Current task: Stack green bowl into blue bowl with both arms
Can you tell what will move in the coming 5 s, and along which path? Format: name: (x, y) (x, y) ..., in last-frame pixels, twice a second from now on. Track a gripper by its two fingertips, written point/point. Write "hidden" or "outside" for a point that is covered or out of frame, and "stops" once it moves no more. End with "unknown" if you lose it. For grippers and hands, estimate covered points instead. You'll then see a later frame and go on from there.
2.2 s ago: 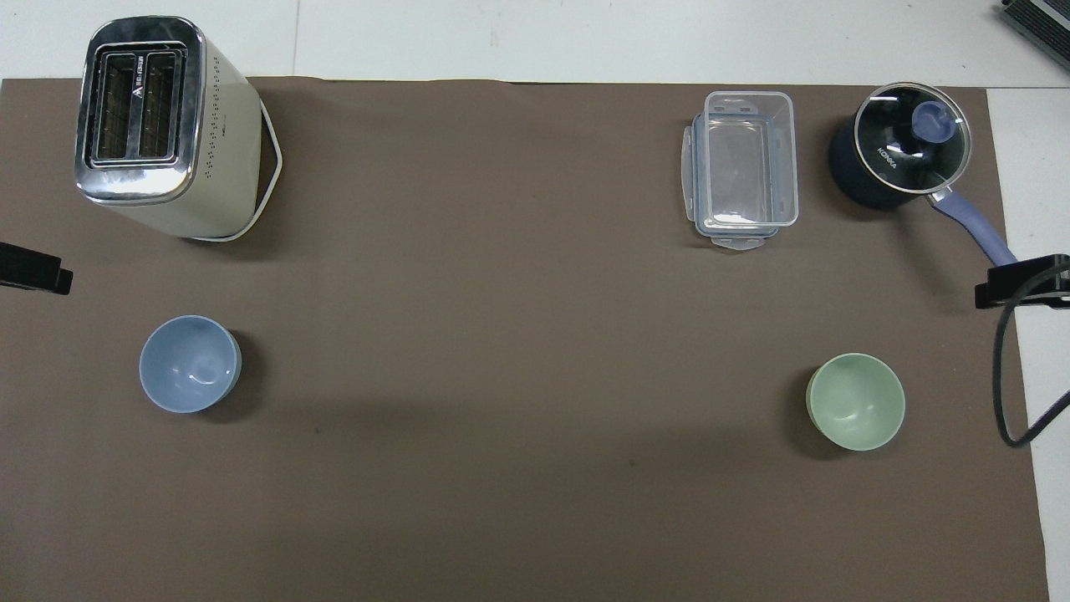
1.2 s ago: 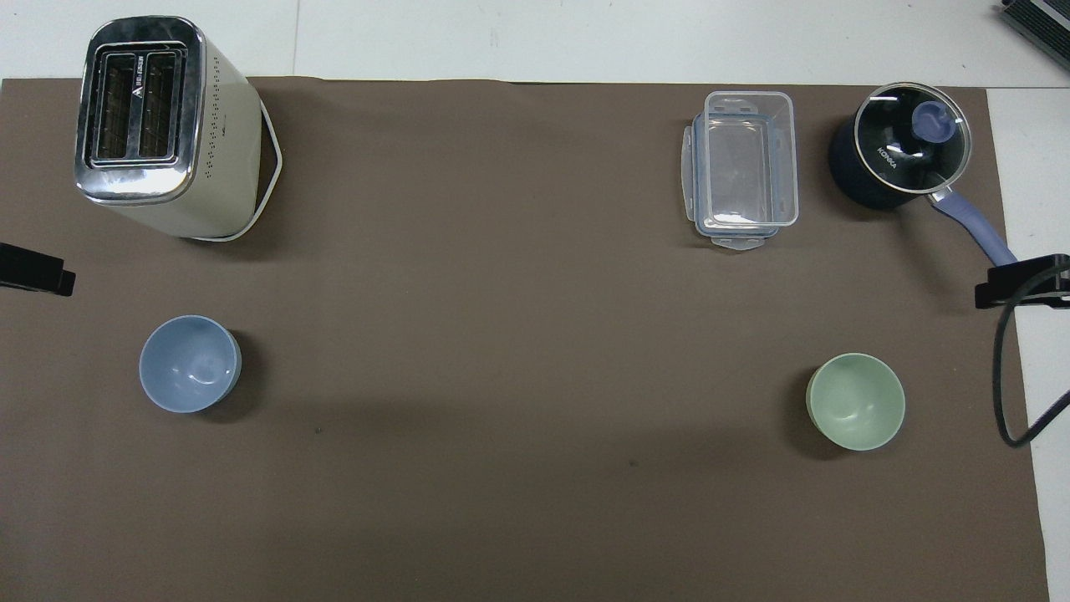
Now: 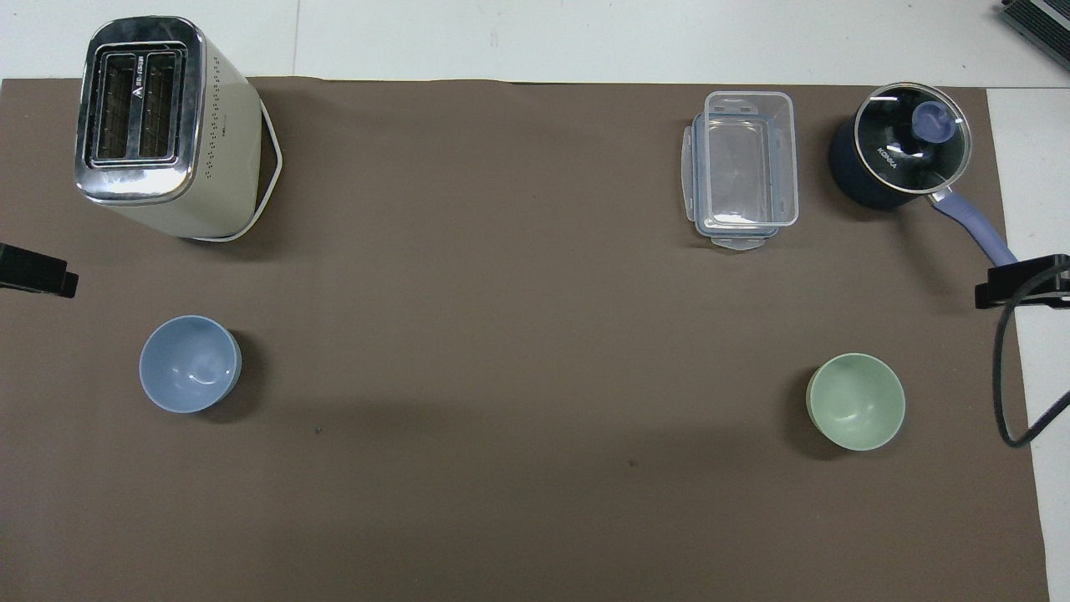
robot's left gripper: (63, 283)/outside (64, 283)/outside (73, 283)/outside (74, 283)/outside (69, 283)/outside (66, 283)/outside (65, 283)/outside (63, 283)/outside (33, 285)/outside (52, 301)/outside (94, 333)/(24, 326)

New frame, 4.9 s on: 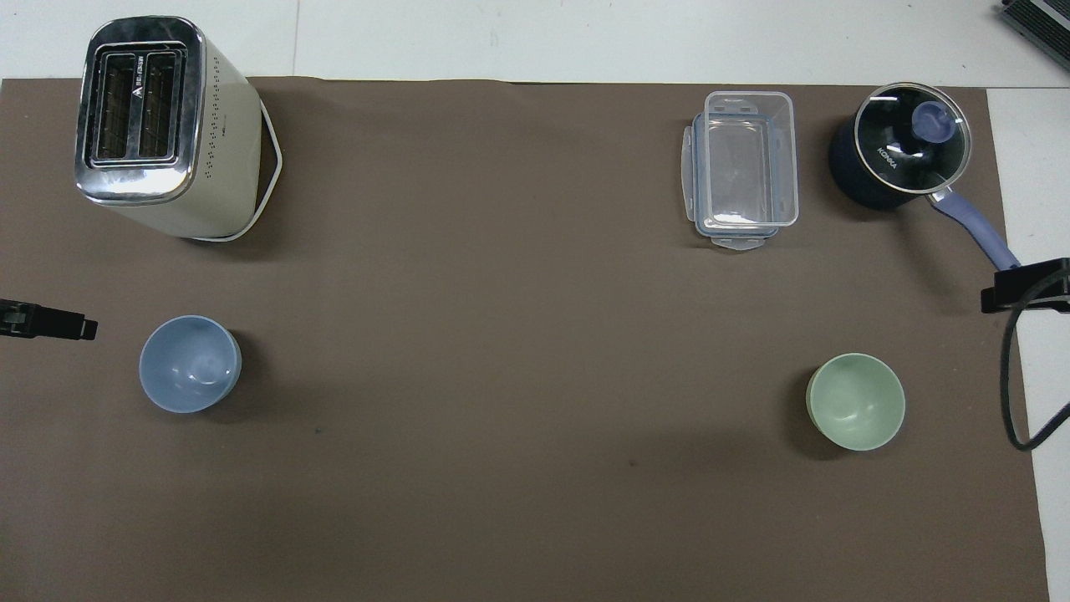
blue bowl: (189, 365) (189, 365) (189, 365) (189, 365) (189, 365) (190, 364) (183, 362) (282, 349) (416, 363) (518, 385) (523, 388)
robot's left gripper: (85, 327)/(14, 321) (108, 343)/(44, 339) (141, 353)/(83, 350) (167, 357)/(118, 357) (173, 357)/(132, 359) (156, 360)/(150, 361) (143, 359)/(141, 359) (242, 346)/(240, 347) (408, 367)/(405, 368) (483, 388)/(481, 388) (483, 389)/(481, 390)

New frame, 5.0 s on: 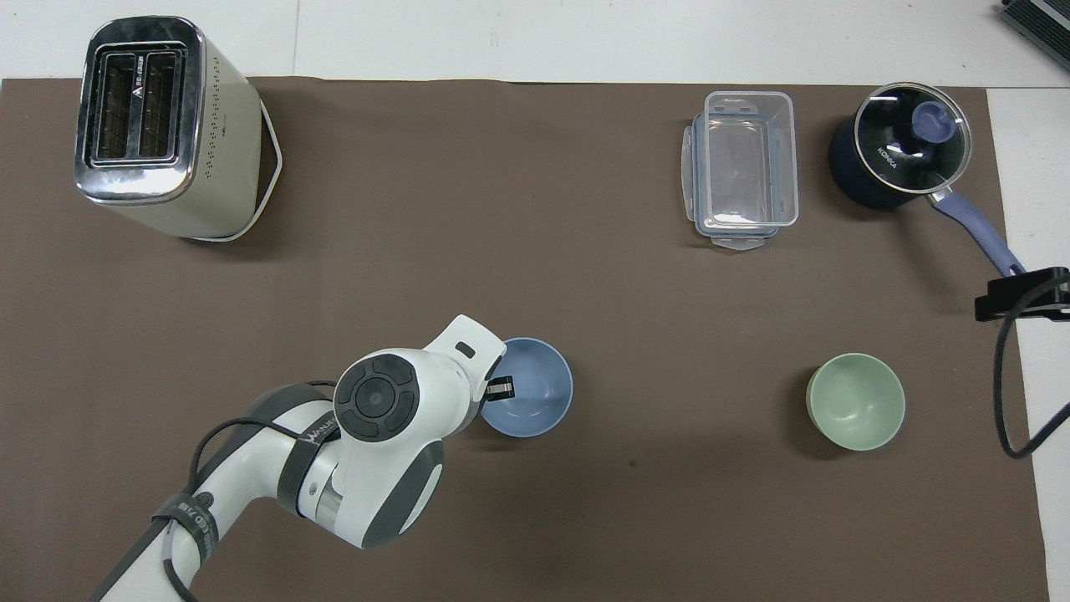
green bowl: (856, 401) (856, 401) (856, 401) (856, 401) (856, 401) (856, 401) (855, 402) (854, 402) (871, 381) (815, 362) (711, 378)
robot's left gripper: (483, 390)/(481, 390) (491, 392)/(471, 396) (486, 393)/(423, 395) (356, 306)/(280, 298) (180, 246)/(88, 241) (135, 242)/(41, 236) (137, 236)/(42, 230) (139, 249)/(44, 242) stops
robot's right gripper: outside/(996, 307) outside/(974, 304) (1004, 329)/(921, 329) (960, 349)/(891, 356) (935, 374)/(874, 384) (924, 380)/(869, 393) (901, 389)/(888, 392) (899, 389)/(896, 390) (921, 367)/(918, 368) (866, 348)/(862, 348) (766, 365)/(762, 366)

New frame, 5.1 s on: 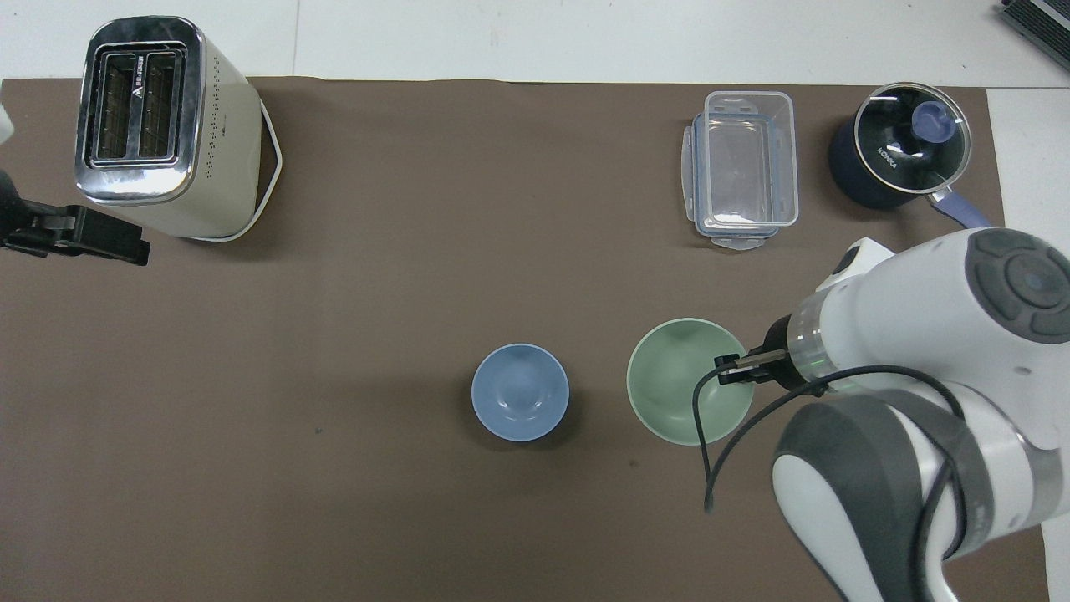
green bowl: (690, 381) (588, 425) (542, 410) (522, 401) (515, 398) stops
robot's left gripper: (137, 251)/(42, 244) (137, 251)/(42, 245) (129, 251)/(34, 245) (125, 262)/(30, 257) (124, 263)/(28, 258) (121, 263)/(25, 258) (108, 264)/(12, 260) (107, 273)/(11, 270) stops
robot's right gripper: (748, 371)/(744, 372) (651, 416)/(647, 416) (597, 394)/(594, 394) (577, 397)/(573, 397) (566, 390)/(563, 390) (566, 389)/(563, 389) (569, 391)/(565, 391) (569, 388)/(565, 389) (572, 388)/(563, 389) (581, 384)/(559, 388) (630, 344)/(567, 351)

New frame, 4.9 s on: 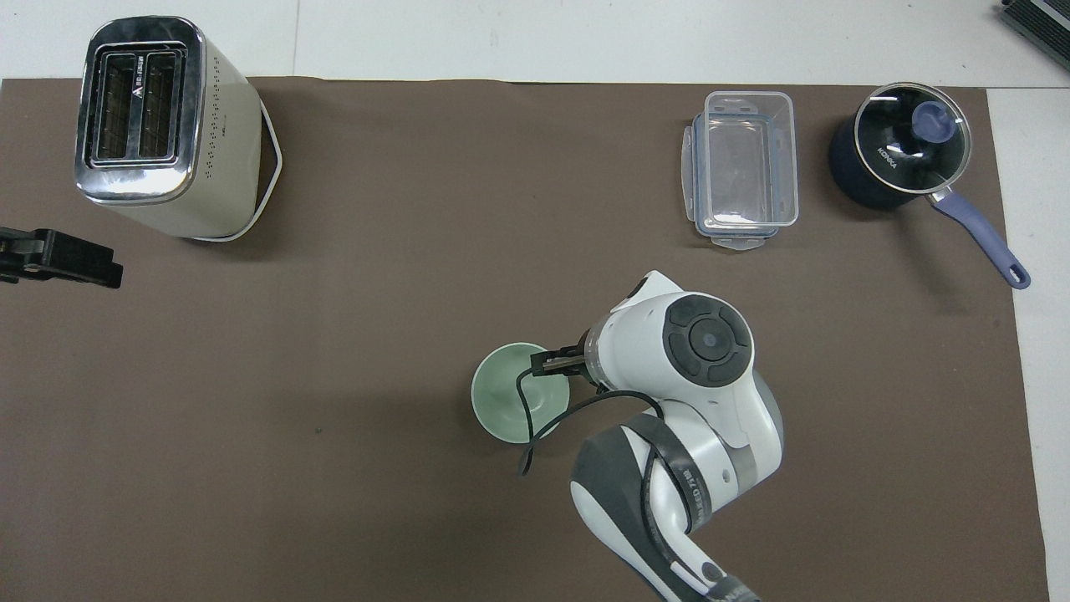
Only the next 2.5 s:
robot's right gripper: (614, 356)/(556, 363) (707, 309)/(638, 313) (758, 295)/(679, 289) (822, 288)/(731, 276) (985, 278)/(888, 263) outside/(982, 287)

